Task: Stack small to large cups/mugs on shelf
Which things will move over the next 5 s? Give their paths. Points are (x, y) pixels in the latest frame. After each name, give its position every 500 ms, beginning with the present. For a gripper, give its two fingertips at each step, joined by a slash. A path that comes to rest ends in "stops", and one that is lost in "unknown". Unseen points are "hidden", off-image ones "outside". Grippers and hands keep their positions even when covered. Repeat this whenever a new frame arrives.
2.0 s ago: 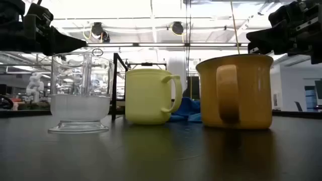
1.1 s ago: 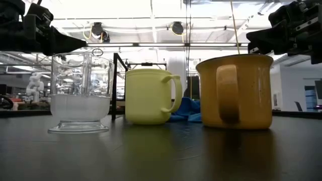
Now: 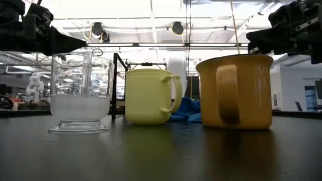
left gripper: (87, 43)/(86, 44) (87, 43)/(86, 44) (87, 43)/(86, 44) (87, 43)/(86, 44) (86, 38)/(85, 40) (77, 14)/(76, 16) (82, 7)/(81, 9) (86, 14)/(86, 15) (82, 26)/(83, 25) (86, 33)/(87, 33) (90, 40)/(92, 40)
right gripper: (247, 35)/(247, 37) (247, 35)/(247, 37) (247, 35)/(247, 37) (247, 35)/(247, 37) (246, 34)/(247, 36) (246, 29)/(247, 31) (248, 18)/(248, 20) stops

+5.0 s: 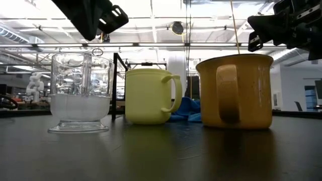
clear glass cup: (81, 92) (81, 92) (81, 92) (81, 92) (81, 92) (81, 92) (81, 92) (82, 86) (87, 57) (90, 31) (89, 15)
left gripper: (90, 40)/(92, 40) (90, 41)/(99, 46) (88, 38)/(109, 52) (90, 46)/(111, 60) (89, 57)/(108, 69) (90, 67)/(105, 75) (91, 76)/(103, 82) (92, 78)/(101, 81) (94, 49)/(102, 52) (95, 22)/(103, 25) (91, 6)/(98, 10)

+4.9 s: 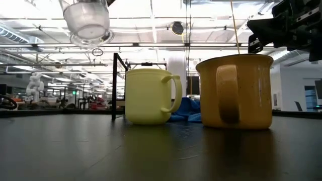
clear glass cup: (87, 17) (95, 7) (123, 4) (141, 9) (144, 27) (146, 45) hidden hidden hidden hidden hidden
left gripper: (91, 6)/(98, 10) outside outside outside outside (148, 53)/(149, 51) (147, 60)/(148, 59) (146, 70)/(147, 68) (144, 79)/(146, 78) stops

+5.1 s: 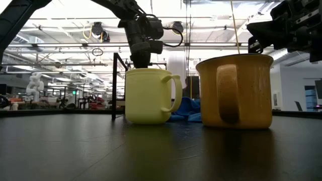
left gripper: (144, 81)/(146, 80) (142, 82)/(144, 81) (144, 82)/(145, 81) (141, 85)/(143, 84) (141, 86)/(143, 84) (141, 84)/(143, 82) (137, 57)/(139, 56) (122, 42)/(122, 42) (107, 56)/(106, 57) (103, 67)/(101, 69) (99, 73)/(98, 75)

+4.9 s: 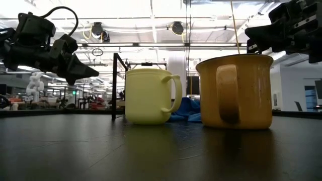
left gripper: (99, 73)/(98, 75) (99, 73)/(98, 75) (99, 74)/(98, 76) (99, 75)/(98, 76) (98, 76)/(97, 77) (97, 78)/(96, 79) stops
right gripper: (245, 30)/(246, 32) (246, 21)/(246, 23) (247, 15)/(247, 17) (244, 11)/(244, 13) (228, 7)/(229, 8) (201, 16)/(203, 11) (175, 26)/(178, 14) (158, 39)/(161, 26) (155, 56)/(156, 44) (156, 64)/(156, 53) (160, 69)/(161, 59)

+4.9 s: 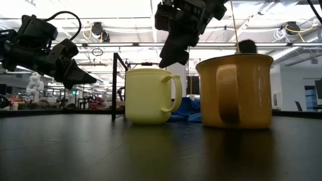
pale yellow mug: (151, 96) (151, 96) (152, 96) (153, 96) (153, 96) (152, 96) (152, 96) (151, 95) (151, 95) (156, 91) (162, 87)
right gripper: (159, 67)/(160, 56) (161, 78)/(163, 69) (159, 82)/(161, 73) (153, 80)/(155, 71) (148, 73)/(150, 66) (149, 73)/(151, 66) (153, 76)/(154, 69) (157, 76)/(158, 73) (157, 76)/(158, 74) (159, 76)/(160, 74) (162, 76)/(163, 73)

